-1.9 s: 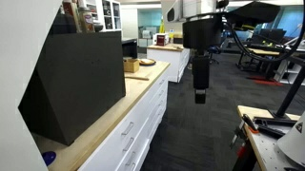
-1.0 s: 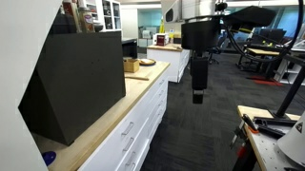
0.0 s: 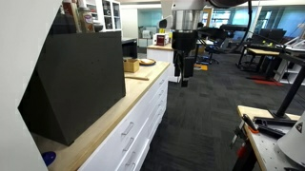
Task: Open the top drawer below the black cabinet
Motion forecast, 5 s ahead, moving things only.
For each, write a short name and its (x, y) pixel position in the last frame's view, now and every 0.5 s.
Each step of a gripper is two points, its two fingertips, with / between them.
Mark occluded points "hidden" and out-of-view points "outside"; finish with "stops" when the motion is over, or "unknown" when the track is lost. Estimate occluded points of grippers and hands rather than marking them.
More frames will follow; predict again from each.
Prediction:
gripper: (177, 76)/(183, 85) (172, 79)/(183, 88) (171, 80)/(183, 90) (159, 96)/(170, 108) (151, 112)/(165, 124) (147, 123)/(165, 134) (148, 128)/(168, 137) (148, 128)/(168, 137) (152, 125)/(170, 132) (147, 122)/(162, 129) (142, 123)/(156, 130)

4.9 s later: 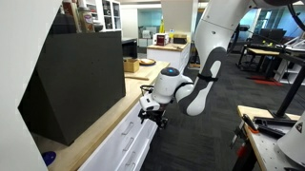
gripper: (142, 123)/(157, 130) (140, 124)/(155, 131) (142, 124)/(155, 131) (139, 125)/(152, 132) (137, 120)/(149, 128) (136, 122)/(148, 130) (134, 124)/(146, 131) (131, 124)/(143, 132) (127, 126)/(139, 134) (126, 126)/(138, 134) (130, 126)/(141, 133)

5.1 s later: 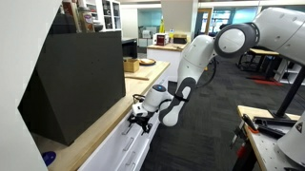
white drawer with metal handle: (118, 135) (118, 135) (118, 135) (118, 135) (118, 135) (119, 135) (122, 136) (124, 137) (126, 138) (127, 138) (128, 139)
gripper: (130, 126)/(142, 134) (129, 128)/(140, 135) (128, 130)/(134, 133) (128, 130)/(129, 131) (128, 130)/(130, 131) (131, 131)/(132, 131) (137, 133)/(139, 134) (144, 135)/(145, 136) (146, 135)/(147, 136) (147, 136)/(149, 137) (150, 136)/(152, 137)

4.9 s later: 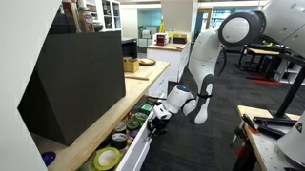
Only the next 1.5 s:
gripper: (149, 136)/(151, 137) (153, 139)/(162, 141) (146, 138)/(161, 141) (143, 134)/(160, 137)

